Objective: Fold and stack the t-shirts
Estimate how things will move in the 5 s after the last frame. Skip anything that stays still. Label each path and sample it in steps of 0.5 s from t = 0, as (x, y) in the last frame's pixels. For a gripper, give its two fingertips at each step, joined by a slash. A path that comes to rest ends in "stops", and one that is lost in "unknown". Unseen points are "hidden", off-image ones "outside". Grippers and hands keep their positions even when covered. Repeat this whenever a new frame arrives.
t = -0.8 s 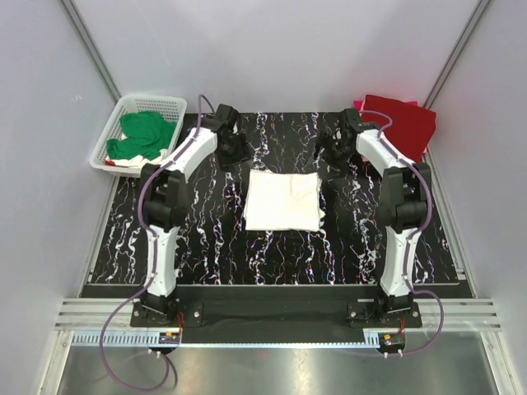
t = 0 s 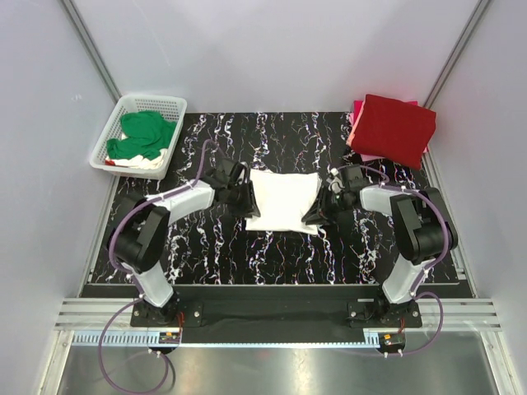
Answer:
folded white t-shirt: (283, 202) (285, 205) (285, 205) (285, 205) (284, 204) (299, 188) (329, 151) (346, 138) (363, 126) (376, 120) (385, 119)
robot's left gripper: (252, 216)/(259, 215) (249, 227)/(259, 225) (229, 190)/(249, 191) (200, 219)/(221, 219) (189, 228)/(211, 227) (174, 220)/(202, 218) stops
robot's right gripper: (303, 220)/(306, 223) (305, 224)/(315, 231) (311, 183)/(327, 191) (316, 185)/(326, 192) (311, 190)/(311, 190) (319, 163)/(319, 163) (337, 122)/(337, 122) (360, 109)/(360, 109) (381, 95)/(381, 95) (394, 87)/(394, 87) (413, 85)/(413, 85)

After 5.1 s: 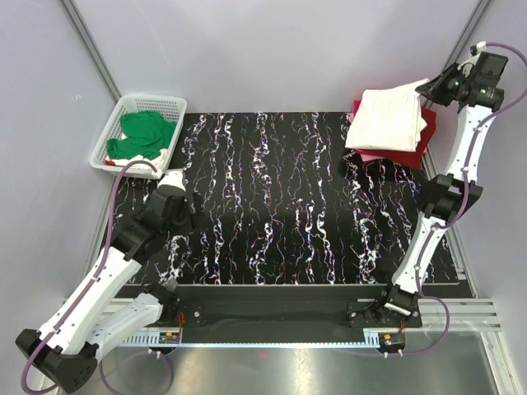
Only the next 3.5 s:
folded white t-shirt: (387, 118) (387, 129) stops
robot's right gripper: (418, 91)/(418, 91) (417, 115)/(427, 129) (440, 105)/(452, 128) (403, 105)/(411, 122) (405, 106)/(413, 122) (424, 69)/(437, 90) (279, 207)/(297, 212) (286, 232)/(305, 234)

